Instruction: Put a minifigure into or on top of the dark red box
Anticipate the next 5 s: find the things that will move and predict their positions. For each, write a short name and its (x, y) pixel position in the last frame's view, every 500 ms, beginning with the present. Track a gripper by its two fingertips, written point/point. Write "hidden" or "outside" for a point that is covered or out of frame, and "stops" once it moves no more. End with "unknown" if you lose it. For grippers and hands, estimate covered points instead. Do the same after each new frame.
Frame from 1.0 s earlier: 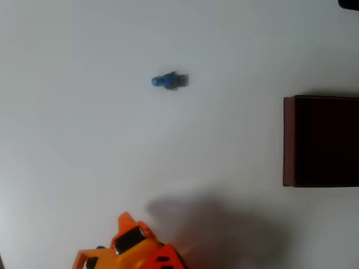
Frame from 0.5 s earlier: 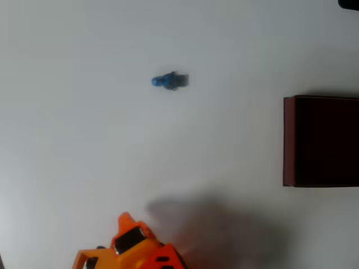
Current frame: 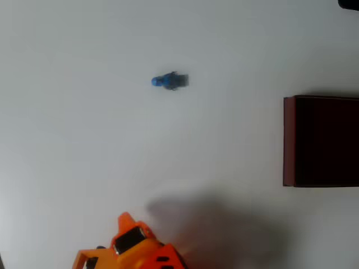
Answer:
gripper: (127, 216)/(127, 216) (127, 216)/(127, 216) (133, 212)/(132, 209) (132, 199)/(125, 177) (152, 151)/(151, 127) (178, 121)/(178, 99) (179, 98)/(180, 77) (173, 95)/(172, 75) (179, 93)/(178, 74) (181, 87)/(180, 68) (180, 89)/(179, 71)

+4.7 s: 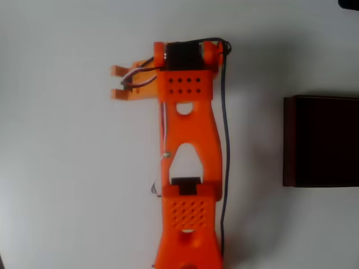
gripper: (180, 89)/(179, 70) (181, 90)/(180, 80) (181, 90)/(180, 84) (257, 127)/(261, 121) (302, 154)/(308, 152) (326, 160)/(344, 153) (271, 167)/(287, 154) (167, 196)/(172, 185) (141, 210)/(141, 209) (124, 218)/(124, 218) (125, 217)/(125, 217)

